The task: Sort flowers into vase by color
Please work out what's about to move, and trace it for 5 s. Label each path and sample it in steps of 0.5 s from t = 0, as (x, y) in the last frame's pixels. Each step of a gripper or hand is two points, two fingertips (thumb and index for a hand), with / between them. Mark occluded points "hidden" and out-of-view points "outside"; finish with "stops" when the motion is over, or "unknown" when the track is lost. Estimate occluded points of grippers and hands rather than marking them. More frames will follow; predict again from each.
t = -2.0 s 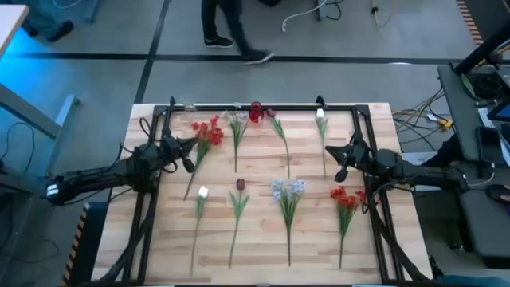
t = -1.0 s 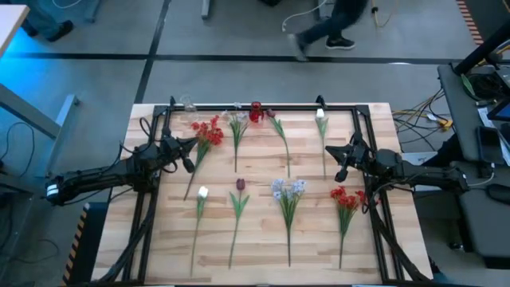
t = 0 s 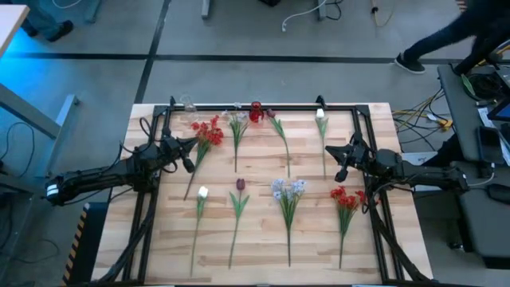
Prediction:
white tulip: (322, 139) (322, 139) (322, 139) (322, 139) (322, 139) (322, 139) (322, 139) (322, 138) (321, 138) (297, 111) (273, 83)
robot's right gripper: (323, 149)/(323, 149) (323, 149)/(323, 149) (323, 149)/(323, 149) (328, 138)/(328, 138) (324, 137)/(324, 136) (315, 129)/(315, 129) (316, 131)/(323, 129) (319, 130)/(326, 129) (317, 126)/(317, 126) (283, 93)/(284, 93) (263, 66)/(263, 66)

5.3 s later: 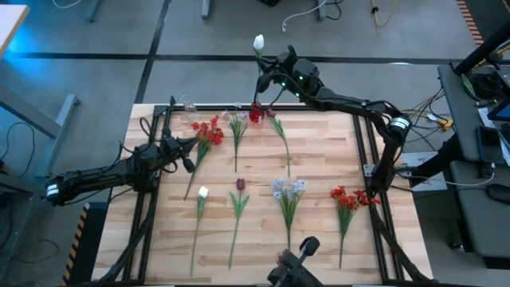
white tulip: (258, 67) (255, 73) (255, 77) (254, 81) (252, 80) (250, 79) stops
red flower bunch: (204, 147) (204, 147) (204, 147) (204, 147) (204, 147) (204, 147) (204, 147) (204, 147) (204, 147) (206, 146) (209, 138)
hand on the right: (278, 263)/(280, 254) (273, 259)/(275, 250) (267, 272)/(281, 252) (261, 285)/(287, 254) outside outside outside outside outside outside outside
robot's left gripper: (199, 138)/(199, 138) (199, 138)/(199, 138) (199, 138)/(199, 138) (199, 138)/(199, 138) (199, 138)/(199, 138) (198, 136)/(198, 136) (200, 139)/(200, 139) (193, 150)/(197, 153) (193, 158)/(198, 162) (196, 161)/(201, 165) (200, 156)/(200, 156)
robot's right gripper: (258, 58)/(258, 58) (253, 63)/(253, 63) (253, 75)/(254, 75) (254, 83)/(258, 77) (258, 84)/(263, 78) (270, 98)/(270, 98) (283, 114)/(284, 114) (287, 120)/(288, 120) stops

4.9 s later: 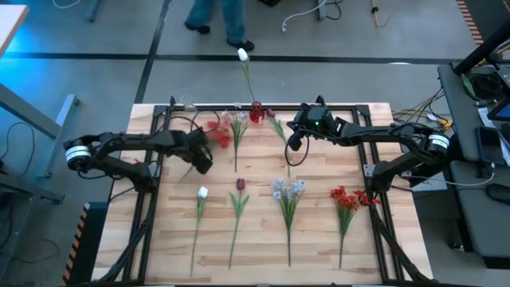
red flower bunch: (210, 144) (206, 115) (183, 79) (168, 57) (178, 58) (175, 69) (176, 78) (176, 87) (175, 94) stops
robot's left gripper: (200, 158)/(201, 159) (202, 131)/(202, 131) (188, 92)/(188, 92) (178, 72)/(178, 72) (184, 75)/(184, 75) (181, 83)/(181, 83) (183, 87)/(184, 87) (179, 87)/(187, 89) (176, 96)/(186, 99) (179, 101)/(188, 105) (182, 107)/(191, 112)

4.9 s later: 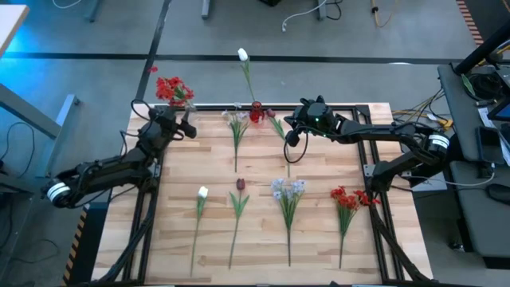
pale blue flower bunch: (288, 210) (288, 210) (288, 210) (288, 210) (288, 210) (288, 210) (288, 210) (287, 209) (285, 208) (273, 189) (254, 134)
robot's left gripper: (180, 105)/(189, 109) (192, 118)/(199, 124) (207, 142)/(211, 150) (211, 153)/(211, 154) (211, 152)/(211, 152) (211, 151)/(211, 151) (214, 156)/(214, 156) (215, 156)/(215, 156) (215, 157)/(215, 157) (215, 155)/(215, 155) (213, 147)/(213, 147)
robot's right gripper: (284, 119)/(284, 118) (284, 119)/(284, 119) (285, 120)/(285, 120) (287, 131)/(287, 131) (288, 154)/(288, 154) (288, 177)/(290, 175) (299, 200)/(307, 195) (289, 217)/(301, 211) (284, 219)/(292, 214) (281, 198)/(281, 198) (252, 140)/(252, 140)

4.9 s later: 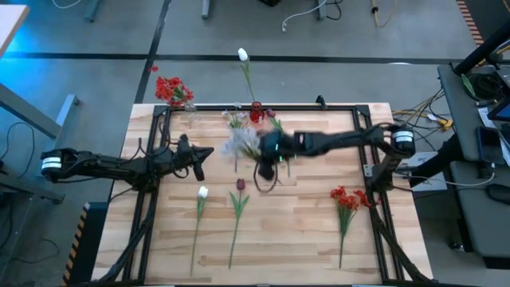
pale blue flower bunch: (250, 148) (267, 75) (268, 69) (264, 73) (258, 77) (252, 81) (248, 81) stops
hand on the right: outside (287, 281)/(292, 270) (284, 261)/(286, 252) (280, 262)/(283, 252) (279, 270)/(282, 254) (278, 278)/(282, 257) (278, 282)/(282, 259) outside outside outside outside
robot's right gripper: (256, 158)/(256, 158) (259, 79)/(259, 79) (260, 74)/(260, 74) (257, 80)/(257, 79) (254, 86)/(254, 85) (253, 91)/(256, 85) (256, 97)/(260, 90) (277, 135)/(278, 133) (314, 183)/(317, 181) (333, 218)/(342, 217) (339, 227)/(349, 229)

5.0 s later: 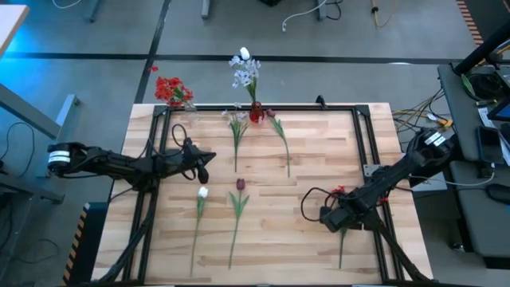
red flower bunch: (347, 215) (334, 203) (322, 191) (295, 159) (264, 139) (247, 137) (243, 135) (226, 113) (195, 77) (173, 39) (171, 18)
robot's left gripper: (216, 154)/(216, 154) (216, 155)/(216, 155) (217, 154)/(217, 154) (221, 156)/(221, 156) (235, 152)/(235, 157) (246, 154)/(245, 160) (243, 154)/(243, 155) (227, 131)/(227, 131) (201, 90)/(201, 90) (173, 52)/(173, 52) (178, 32)/(178, 32)
robot's right gripper: (339, 227)/(349, 229) (342, 228)/(348, 229) (323, 207)/(324, 207) (279, 165)/(280, 165) (252, 149)/(252, 149) (238, 152)/(238, 151) (236, 150)/(236, 149) (242, 143)/(244, 132) (246, 139)/(246, 139) stops

